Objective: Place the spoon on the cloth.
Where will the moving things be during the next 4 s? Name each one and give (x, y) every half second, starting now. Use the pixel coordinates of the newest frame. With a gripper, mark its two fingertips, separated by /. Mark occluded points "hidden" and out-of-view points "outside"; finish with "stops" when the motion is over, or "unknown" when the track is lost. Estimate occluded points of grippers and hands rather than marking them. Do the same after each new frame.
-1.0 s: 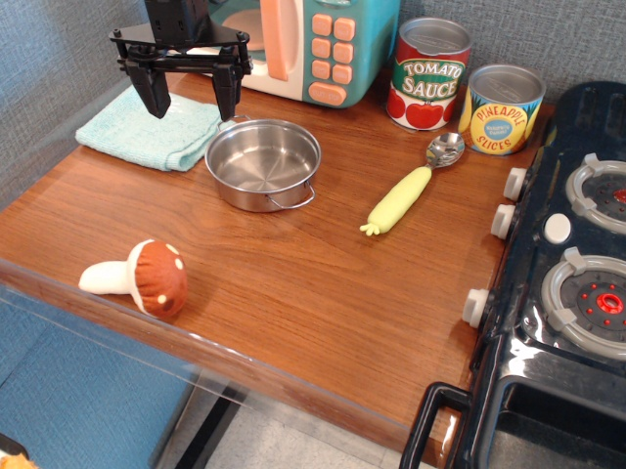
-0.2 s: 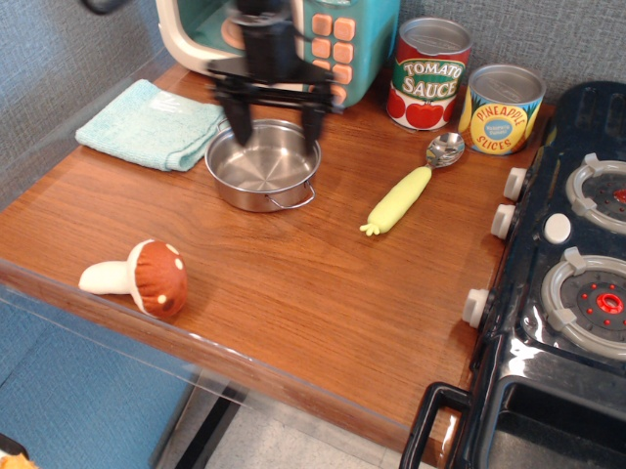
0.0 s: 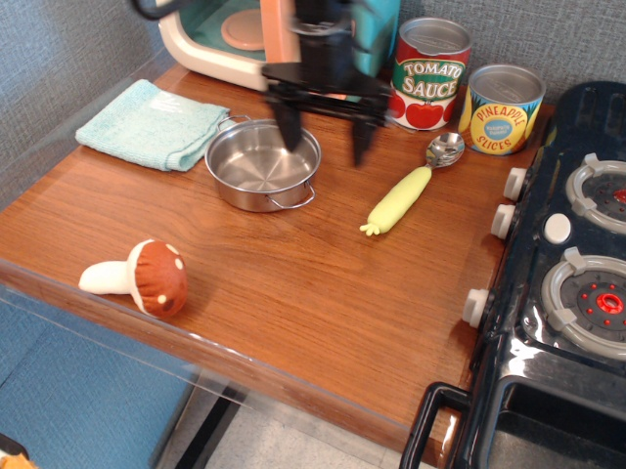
spoon with yellow-green handle: (413, 185) (413, 185) (412, 186) (396, 141) (266, 99) (168, 91) (153, 107) (150, 124) (150, 123)
black robot gripper: (292, 150)/(358, 165) (345, 195)/(408, 218) (374, 212)/(408, 228) (365, 166)/(398, 177) (236, 128)/(267, 138) (135, 117)/(168, 128) (118, 129)/(149, 140) (113, 129)/(151, 141) (110, 127)/(160, 145)

